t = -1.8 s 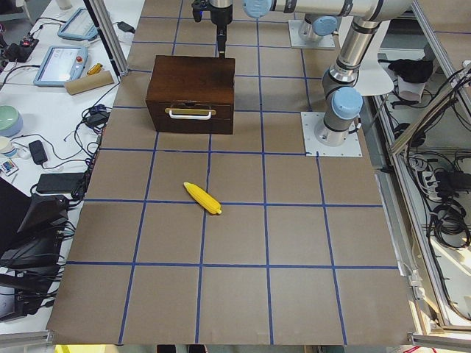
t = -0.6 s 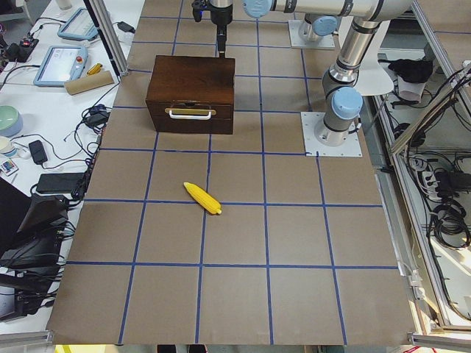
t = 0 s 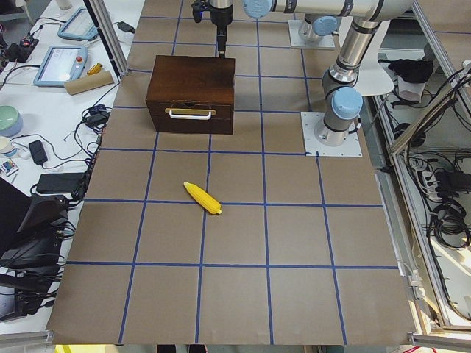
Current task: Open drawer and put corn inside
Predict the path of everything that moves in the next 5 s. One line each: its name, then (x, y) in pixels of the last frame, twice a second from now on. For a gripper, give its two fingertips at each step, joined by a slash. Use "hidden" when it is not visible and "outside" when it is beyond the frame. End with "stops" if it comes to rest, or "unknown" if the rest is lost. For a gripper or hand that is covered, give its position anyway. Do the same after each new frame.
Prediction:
black two-finger gripper: (222, 58)/(222, 54) (219, 71)/(219, 67) (217, 91)/(217, 85) (214, 121)/(214, 116) (207, 134)/(207, 127) (198, 137)/(198, 129) (189, 141)/(189, 130) (185, 142)/(186, 130) stops

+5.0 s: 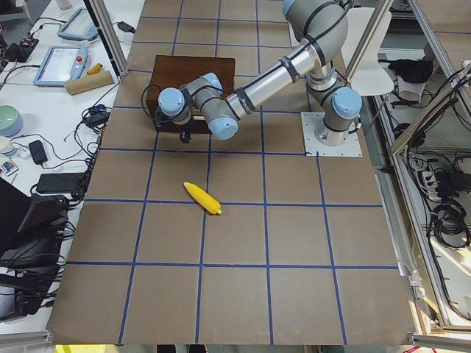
wooden drawer with white handle: (191, 96) (191, 97) (190, 102) (190, 107) (190, 111) (189, 116) (189, 121) stops
black two-finger gripper: (185, 143)/(186, 128) (186, 145)/(186, 131) (186, 151)/(187, 136) (187, 156)/(187, 142) (188, 161)/(188, 147) (189, 166)/(190, 151) (190, 170)/(191, 155) (191, 170)/(192, 155) (191, 169)/(192, 155) (191, 177)/(192, 164) (191, 191)/(193, 177)

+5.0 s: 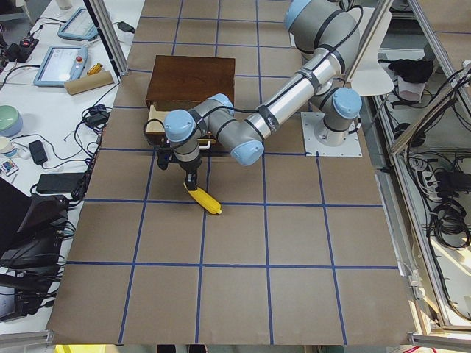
yellow corn cob: (202, 199) (202, 199) (202, 199) (202, 199) (202, 199) (202, 199) (201, 199) (200, 200) (200, 200) (195, 176) (190, 150)
black two-finger gripper: (191, 190)/(193, 177) (193, 197)/(195, 182) (194, 203)/(197, 187) (195, 208)/(198, 191) (196, 211)/(199, 193) (196, 213)/(201, 196) (197, 212)/(200, 198) (197, 210)/(199, 199) (197, 210)/(199, 199) (193, 188)/(194, 175) (189, 164)/(190, 151)

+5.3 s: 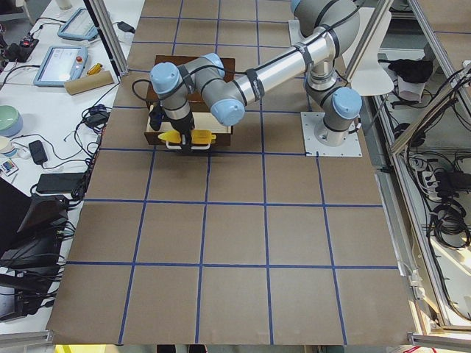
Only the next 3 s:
black two-finger gripper: (187, 152)/(188, 138) (187, 138)/(188, 124) (188, 124)/(189, 111) (191, 109)/(192, 96) (205, 89)/(205, 79) (218, 69)/(218, 62) (225, 58)/(225, 53)

